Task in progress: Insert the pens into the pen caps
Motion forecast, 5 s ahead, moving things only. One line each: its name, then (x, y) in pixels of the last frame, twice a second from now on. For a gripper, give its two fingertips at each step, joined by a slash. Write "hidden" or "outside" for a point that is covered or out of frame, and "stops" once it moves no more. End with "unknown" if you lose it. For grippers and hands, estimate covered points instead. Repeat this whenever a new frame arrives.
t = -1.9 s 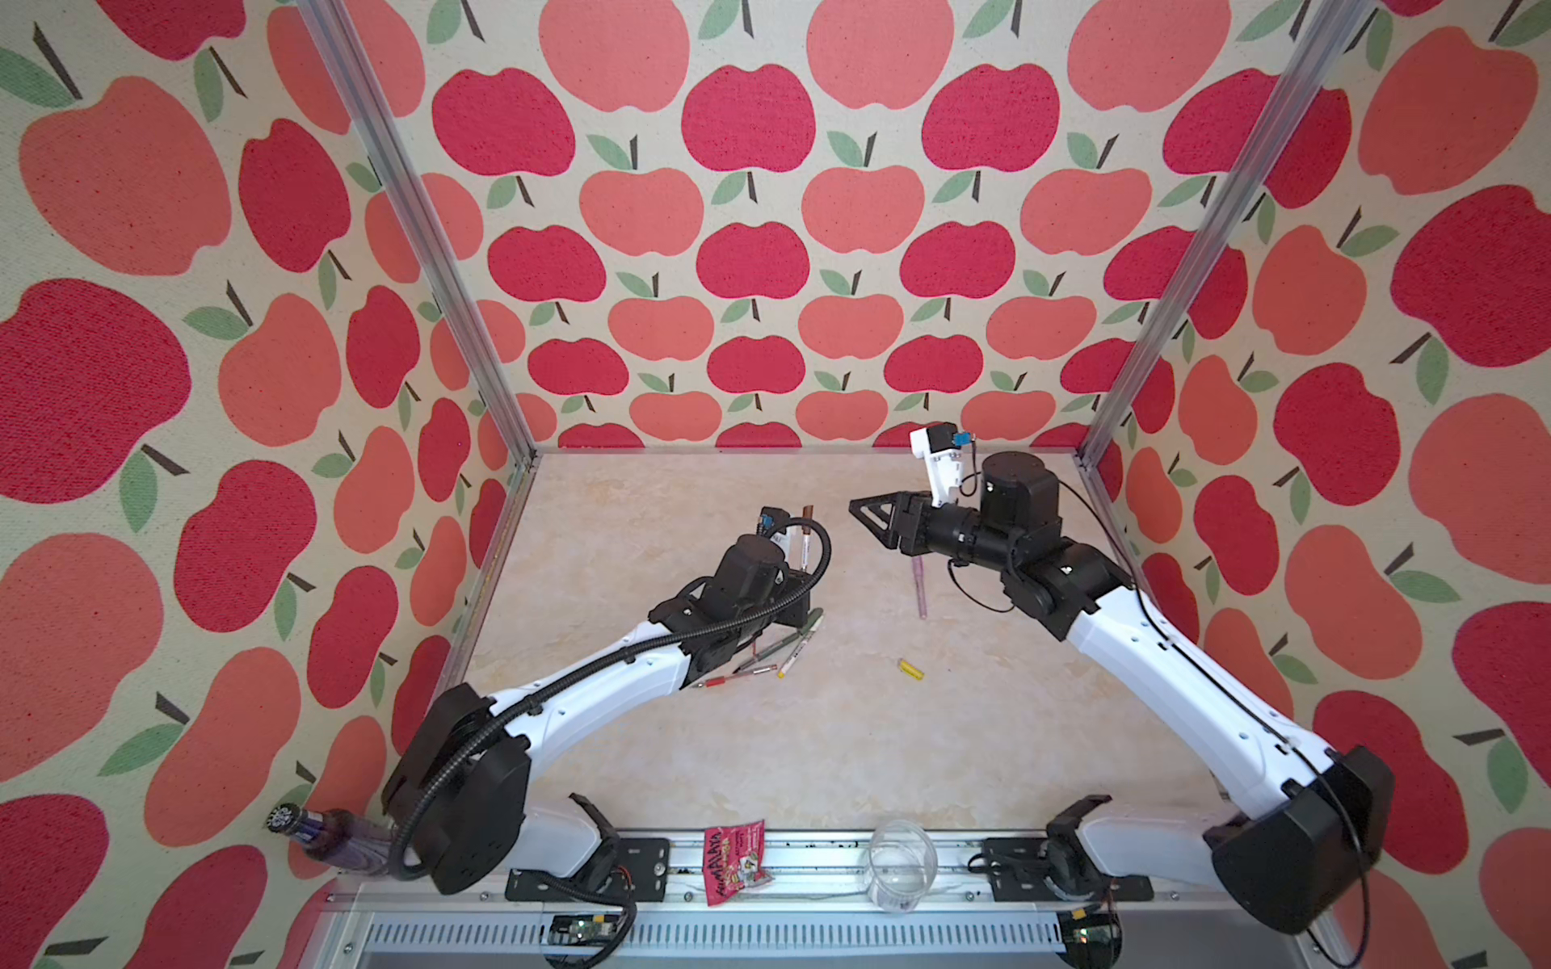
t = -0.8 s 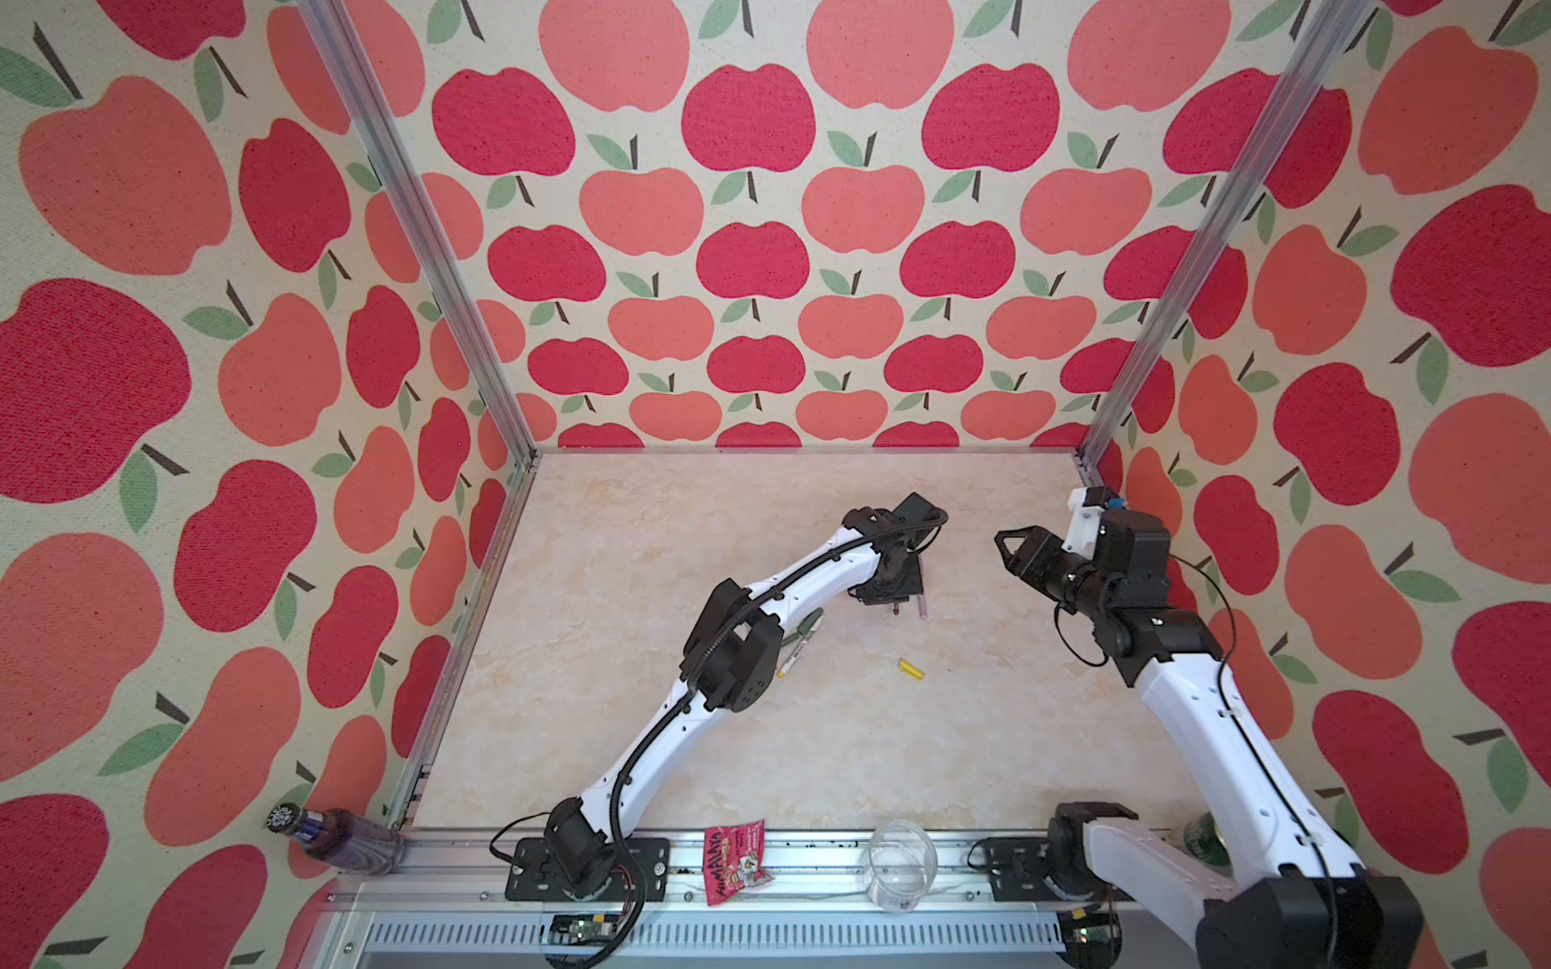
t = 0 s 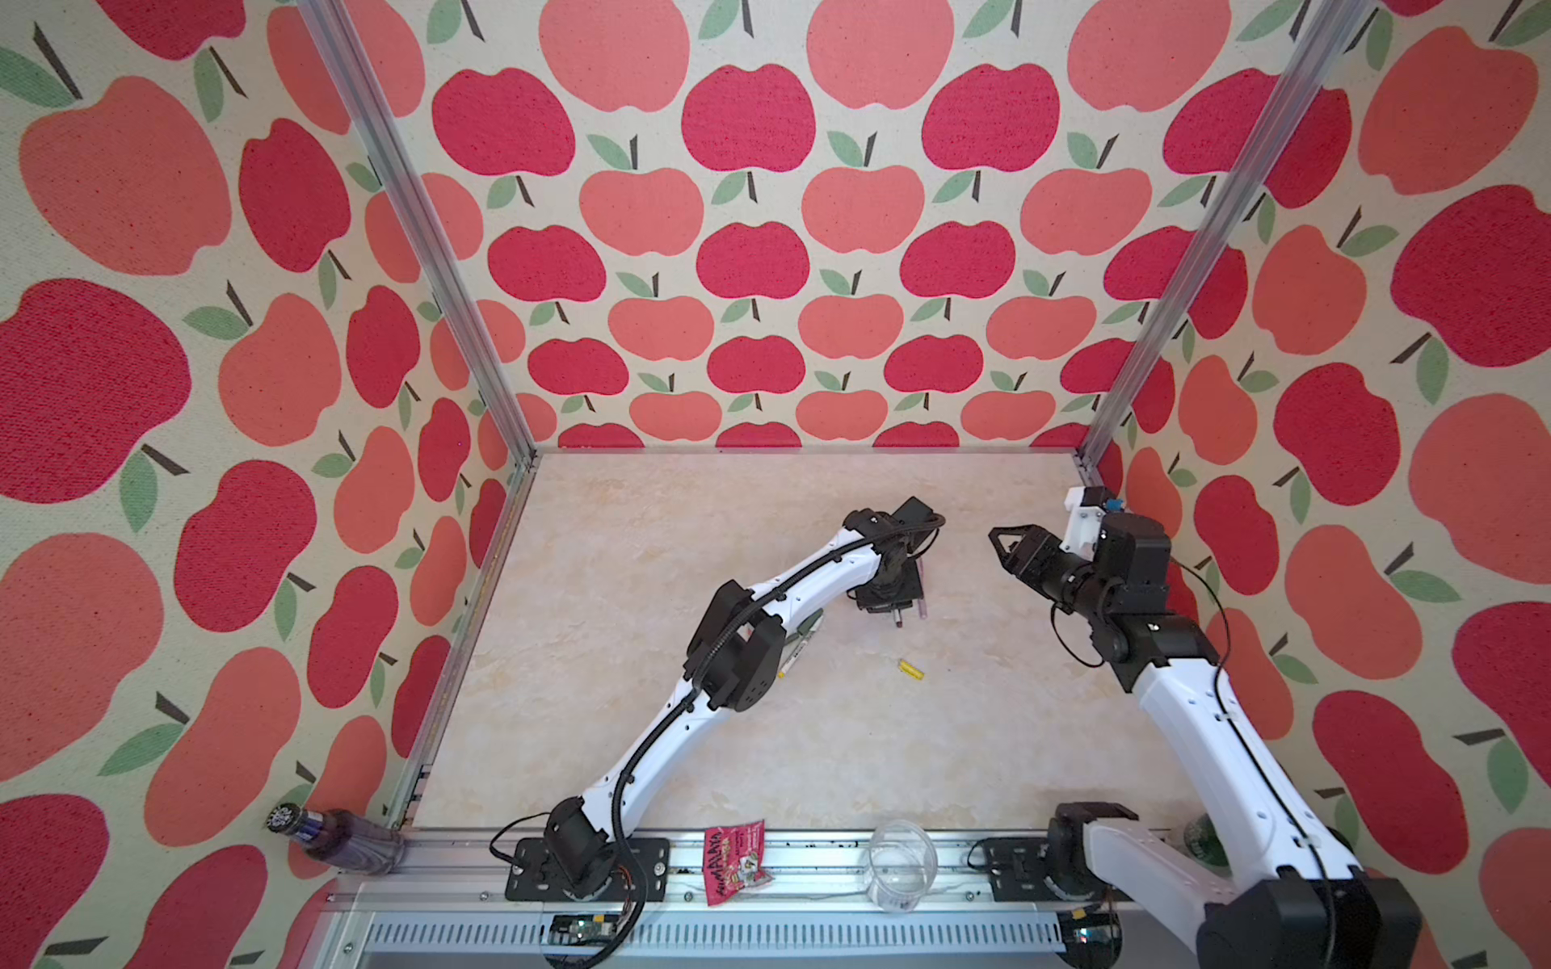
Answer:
white pen with yellow end: (797, 647) (797, 647) (797, 647) (797, 647) (797, 647) (797, 647) (797, 647) (800, 648) (809, 648) (815, 633) (816, 598)
robot's left gripper: (892, 610)/(903, 608) (891, 603)/(910, 601) (829, 533)/(867, 533) (646, 583)/(698, 565) (651, 627)/(695, 599) (657, 627)/(700, 599) (659, 622)/(701, 595) (658, 624)/(701, 596) (660, 625)/(703, 597) (674, 611)/(715, 587) (746, 586)/(777, 589)
robot's right gripper: (993, 532)/(1012, 546) (988, 530)/(1007, 544) (980, 542)/(1000, 553) (871, 589)/(898, 592) (813, 621)/(836, 622) (788, 633)/(810, 633) (795, 638)/(814, 637) (796, 642)/(810, 641) (801, 642)/(807, 642) (822, 616)/(827, 616) (820, 562)/(824, 562)

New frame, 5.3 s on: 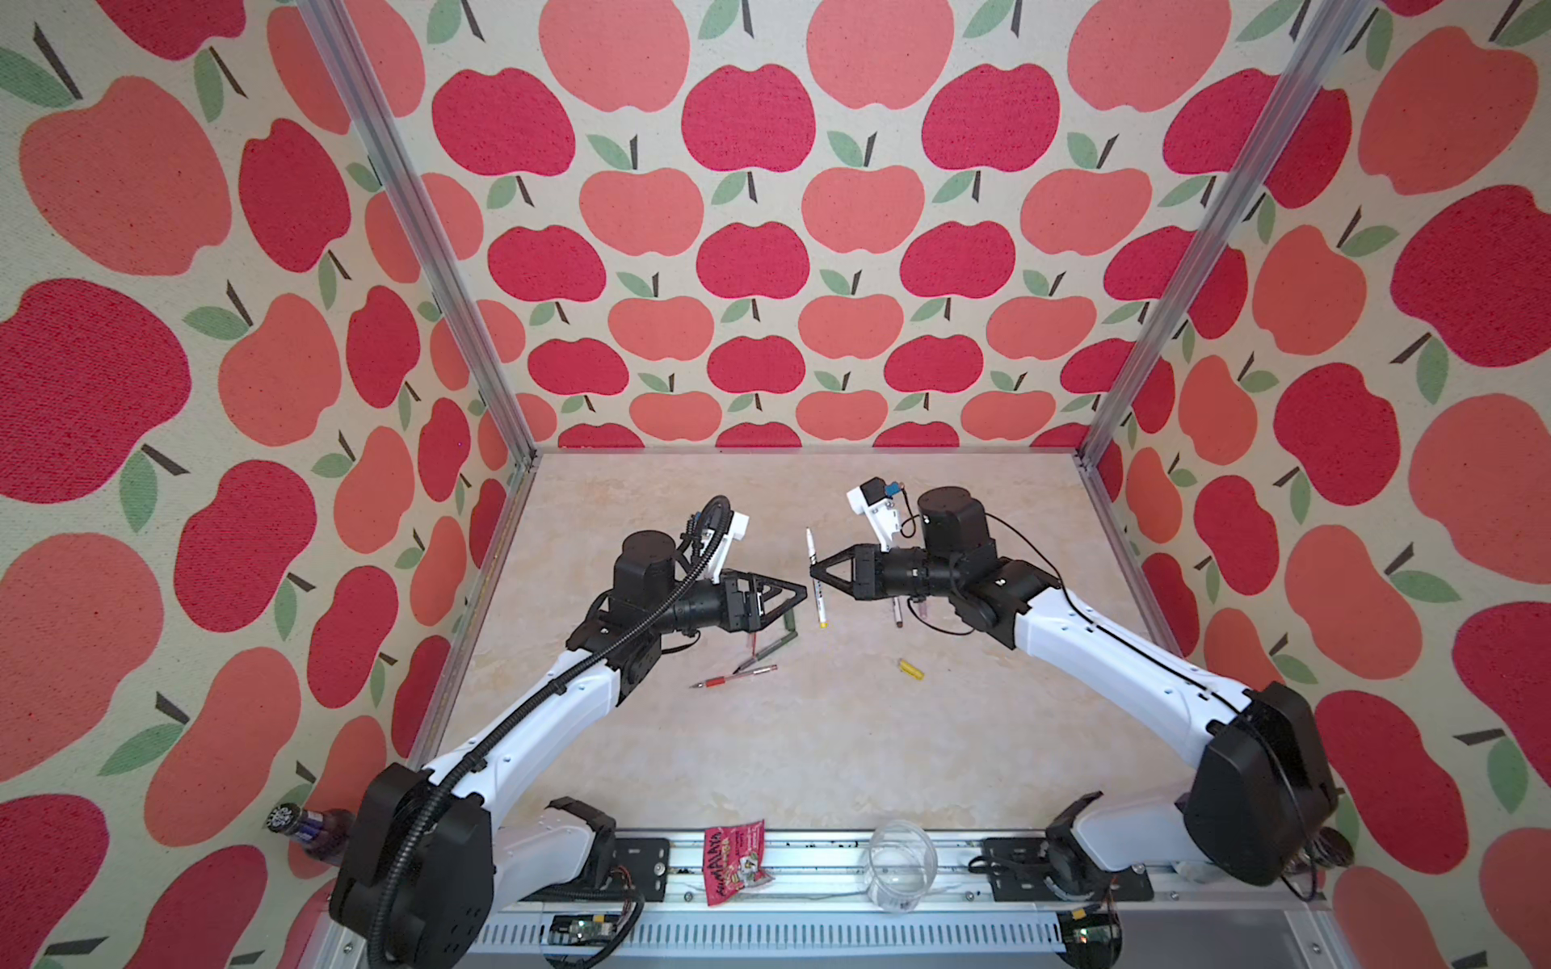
white pen with yellow end: (817, 577) (810, 571) (807, 569) (807, 569) (804, 581) (809, 605) (813, 630) (815, 634) (816, 633) (818, 632) (829, 635)
yellow pen cap: (909, 669) (909, 669) (909, 669) (909, 669) (909, 669) hidden hidden hidden hidden hidden (887, 557)
robot's left gripper: (781, 587)/(805, 593) (805, 586)/(818, 589) (813, 585)/(819, 587) (815, 587)/(817, 587) (800, 596)/(803, 596) (793, 633)/(796, 634) (814, 652)/(817, 653) (818, 654)/(821, 655) (819, 653)/(822, 654) stops
robot's right gripper: (812, 570)/(815, 570) (806, 565)/(808, 565) (803, 560)/(805, 560) (805, 560)/(806, 559) (842, 579)/(854, 578) (898, 672)/(921, 666) (903, 681)/(924, 673) (896, 675)/(918, 666) (900, 672)/(907, 670) (895, 669)/(901, 667) (893, 591)/(899, 590)

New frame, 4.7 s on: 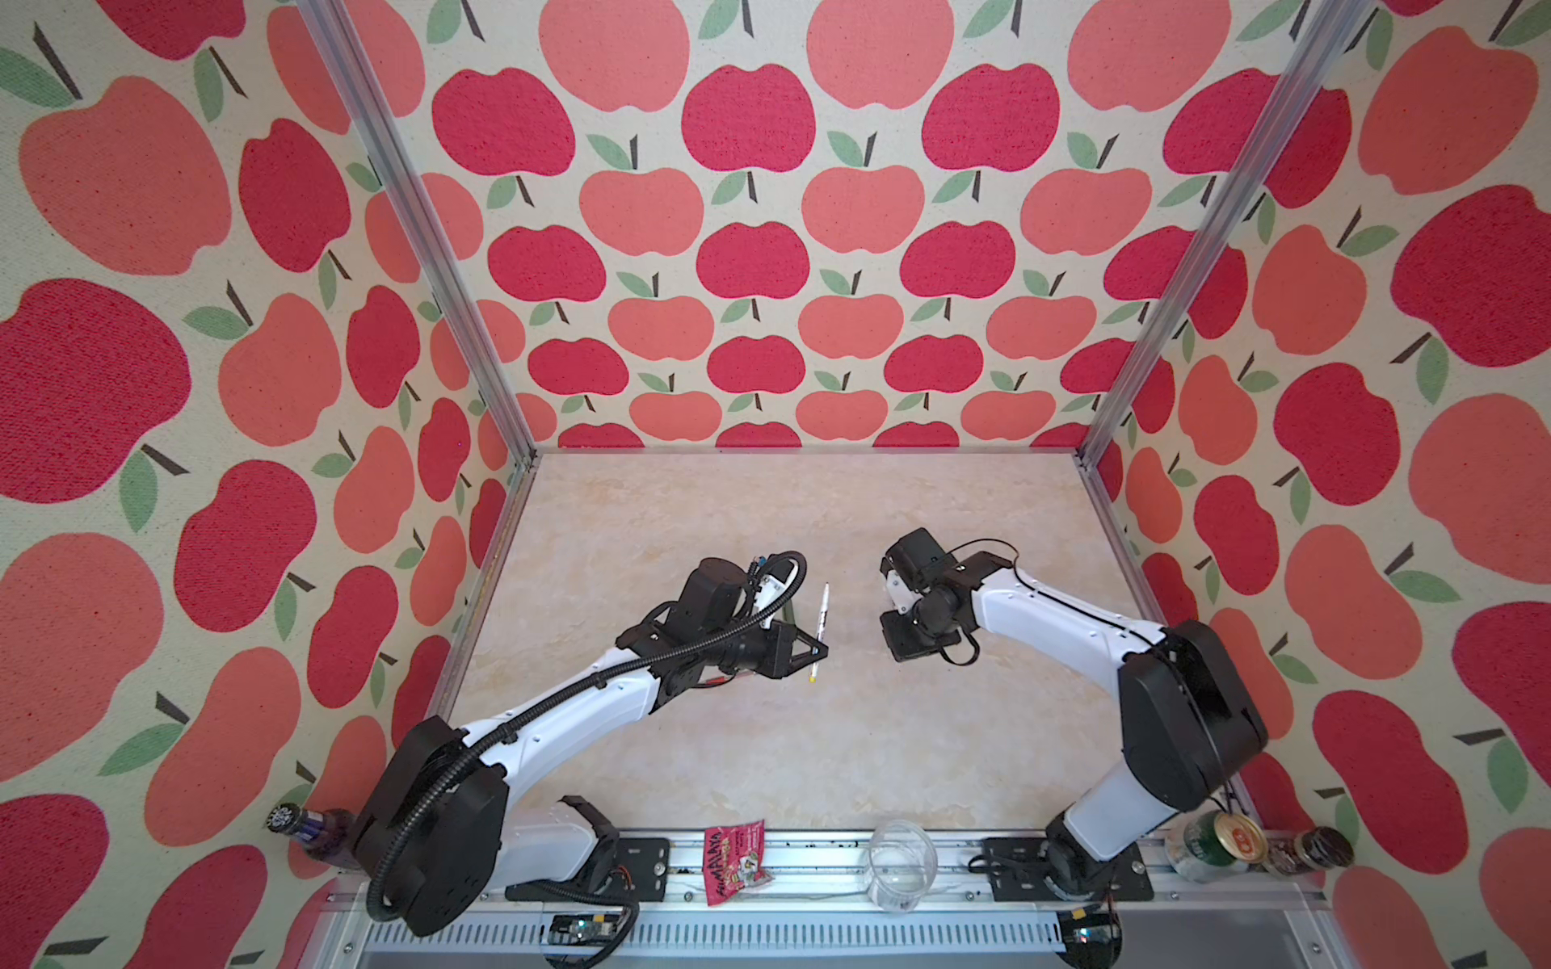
white pen with yellow end: (819, 632) (835, 637) stops
yellow pen cap: hidden (887, 557) (870, 533) (863, 549) (862, 558) (861, 563) (862, 566) (861, 568) (856, 574) stops
robot's right gripper: (894, 649)/(900, 648) (887, 553)/(893, 554) (864, 536)/(868, 538) (854, 555)/(858, 557) (856, 554)/(860, 556) (853, 562)/(858, 563) (858, 565)/(862, 567) (855, 570)/(860, 571) (853, 572)/(858, 573) (849, 580)/(854, 581) (844, 584)/(849, 585)

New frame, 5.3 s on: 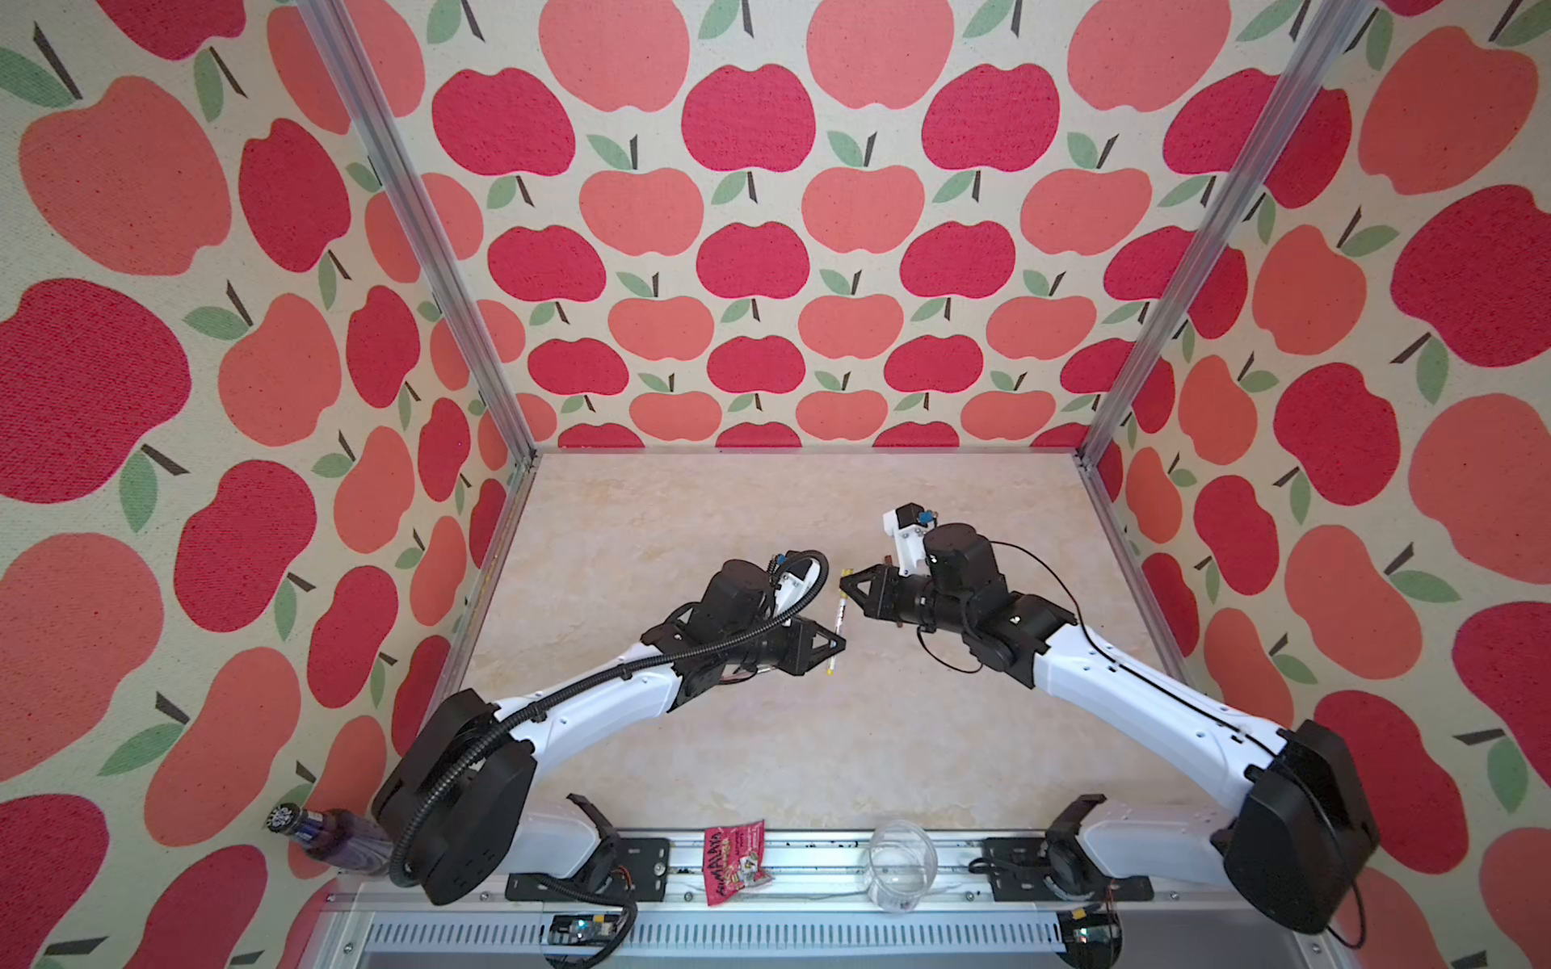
white pen with yellow end: (838, 627) (836, 622) (836, 631) (836, 639) (836, 640) (836, 617) (836, 593) (836, 589) (841, 584) (845, 566) (854, 582)
yellow pen cap: (846, 584) (844, 578) (846, 586) (848, 593) (848, 594) (846, 573) (848, 551) (848, 550) (853, 543) (851, 525) hidden
robot's left gripper: (839, 641)/(842, 642) (839, 635)/(842, 637) (836, 651)/(839, 653) (837, 654)/(840, 656) (836, 653)/(839, 655) (836, 627)/(839, 630) (838, 600)/(841, 602) (835, 600)/(839, 602) (838, 596)/(841, 598) (847, 580)/(850, 582) (867, 597)/(871, 597)
robot's right gripper: (842, 584)/(846, 585) (850, 584)/(871, 584) (846, 580)/(864, 578) (844, 578)/(854, 577) (842, 580)/(845, 580) (840, 561)/(844, 560) (841, 537)/(844, 536) (842, 538)/(845, 538) (845, 531)/(849, 531) (870, 509)/(886, 508) (948, 532)/(976, 538)

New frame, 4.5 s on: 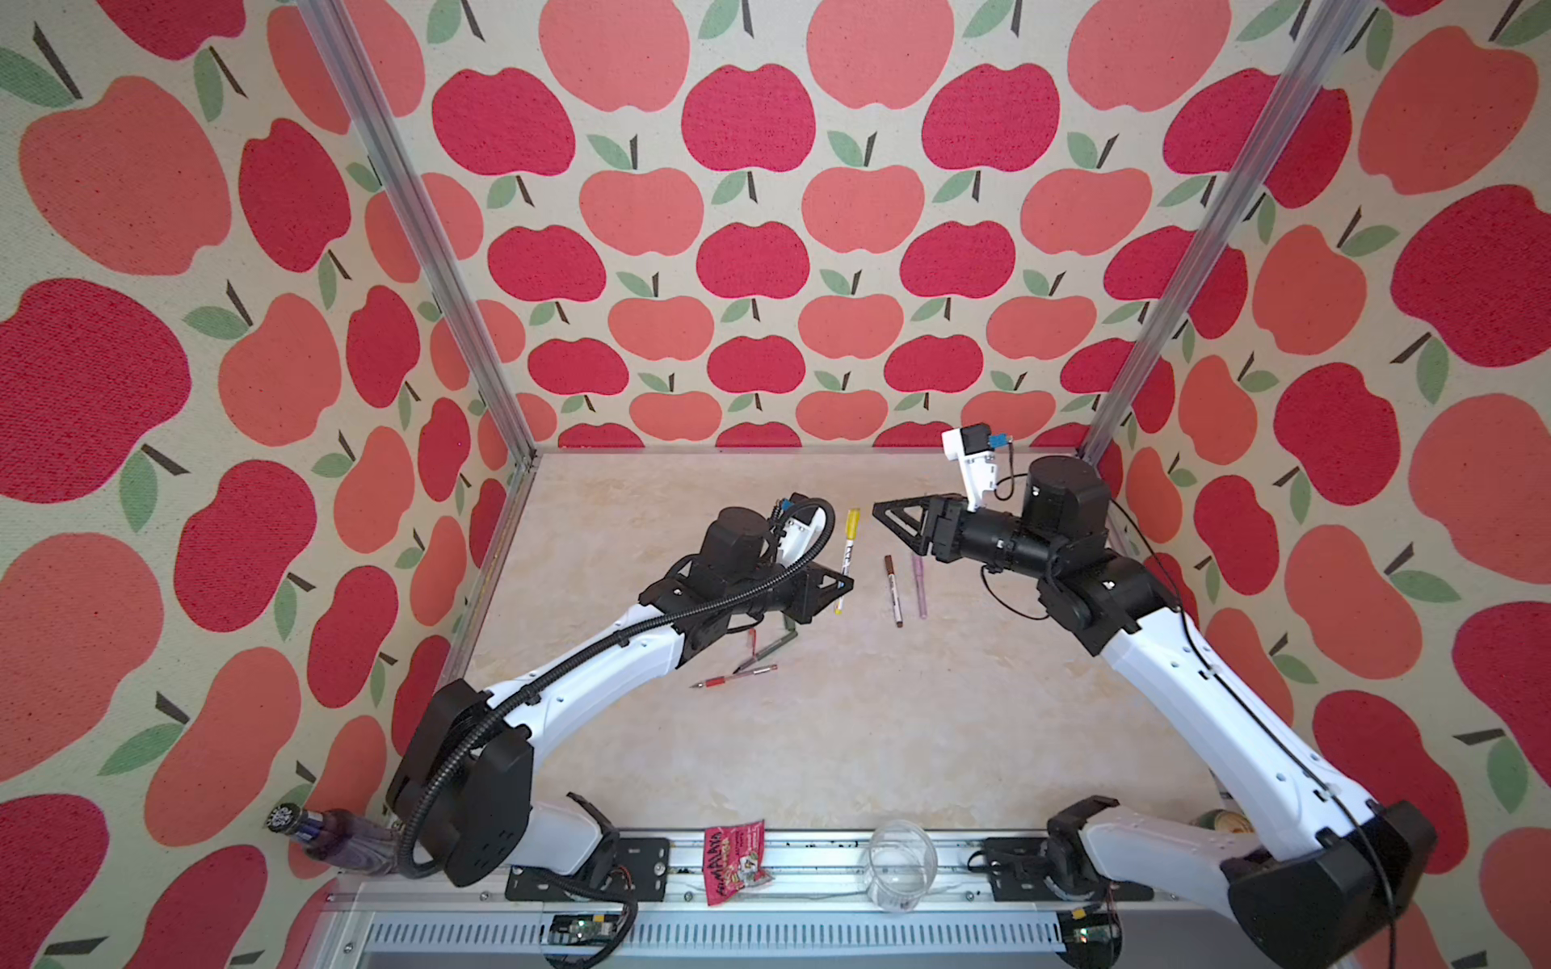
white pen with yellow end: (846, 564) (855, 583) (863, 602) stops
yellow pen cap: (851, 523) hidden hidden hidden hidden hidden hidden hidden (870, 567) (870, 567) hidden
robot's left gripper: (848, 582)/(851, 584) (868, 597)/(873, 597) (867, 609)/(872, 609) (868, 613)/(873, 612) (871, 609)/(876, 608) (872, 607)/(881, 606) (872, 605)/(883, 603) (855, 553)/(879, 553) (703, 540)/(759, 532) (614, 637)/(661, 596) (582, 660)/(627, 610)
robot's right gripper: (875, 508)/(892, 507) (951, 536)/(979, 542) (989, 555)/(1017, 564) (979, 568)/(1006, 575) (977, 572)/(1003, 579) (978, 575)/(1004, 582) (980, 575)/(1006, 582) (977, 577)/(1003, 583) (944, 595)/(968, 599) (818, 621)/(838, 610) (732, 663)/(746, 635)

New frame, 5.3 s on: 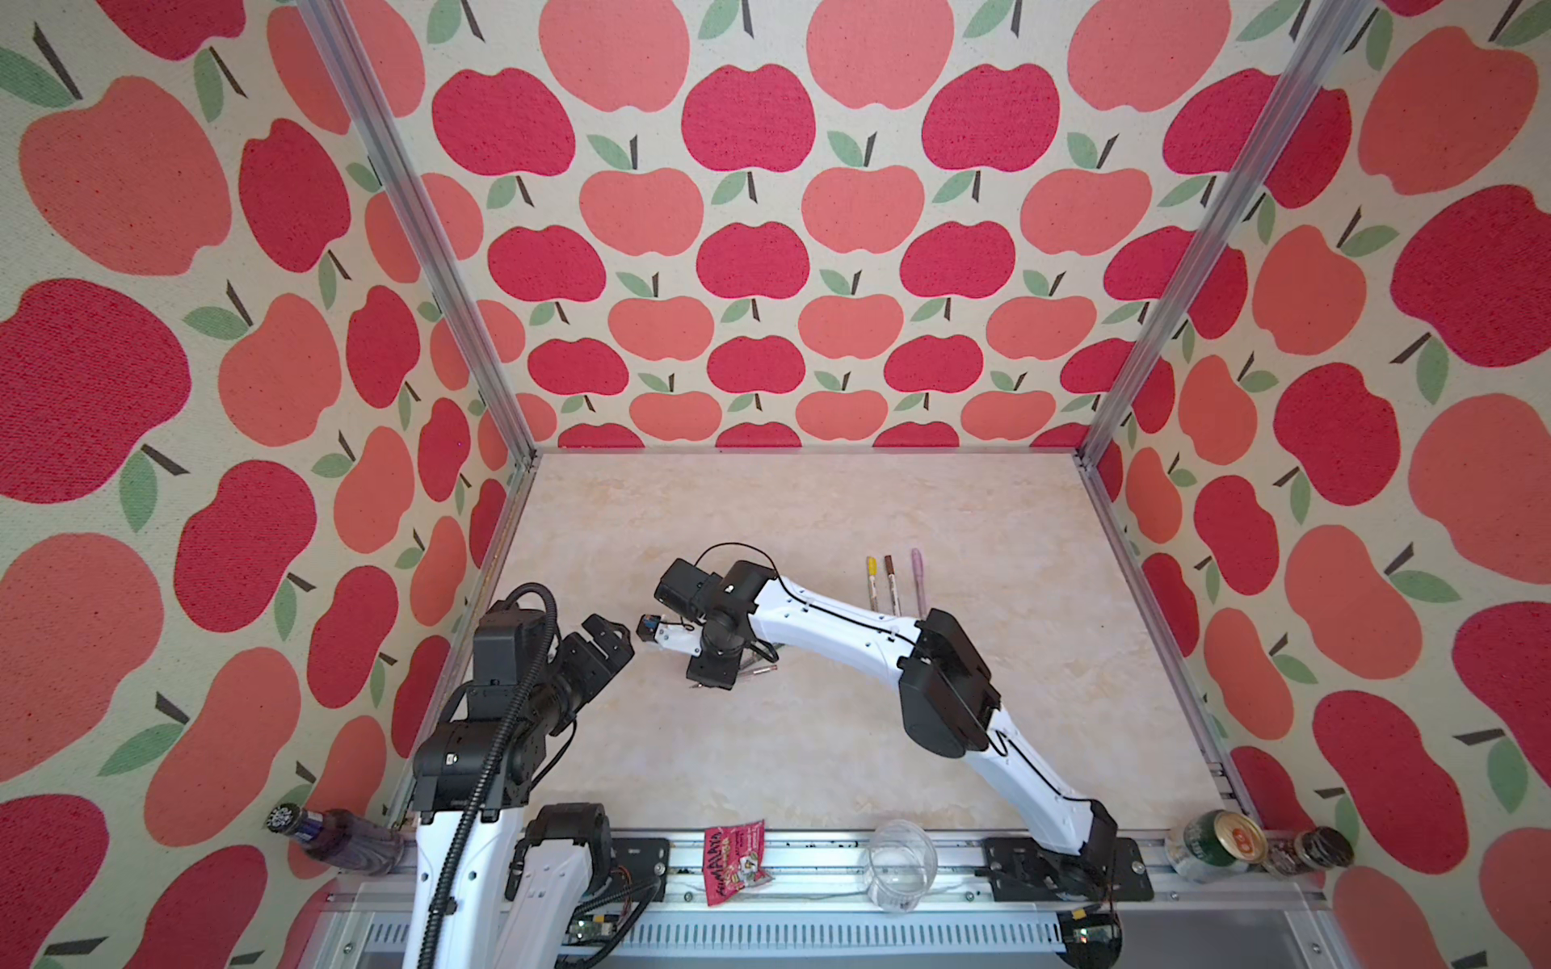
red pen: (732, 676) (732, 676) (733, 676) (730, 666) (727, 656) (732, 596) (729, 570) (721, 575) (718, 576) (715, 579) (703, 591)
robot's left gripper: (579, 681)/(626, 631) (582, 687)/(628, 637) (582, 687)/(629, 637) (581, 692)/(628, 643) (601, 668)/(647, 632) (672, 622)/(698, 607) (701, 605)/(722, 599) (716, 593)/(730, 588) stops
robot's right gripper: (706, 682)/(715, 652) (708, 686)/(714, 663) (712, 687)/(716, 673) (714, 684)/(716, 679) (711, 646)/(714, 643) (734, 541)/(737, 540) (721, 544)/(722, 544) (712, 550)/(713, 550) (706, 550)/(707, 550) (706, 554)/(708, 554) (715, 548)/(719, 548)

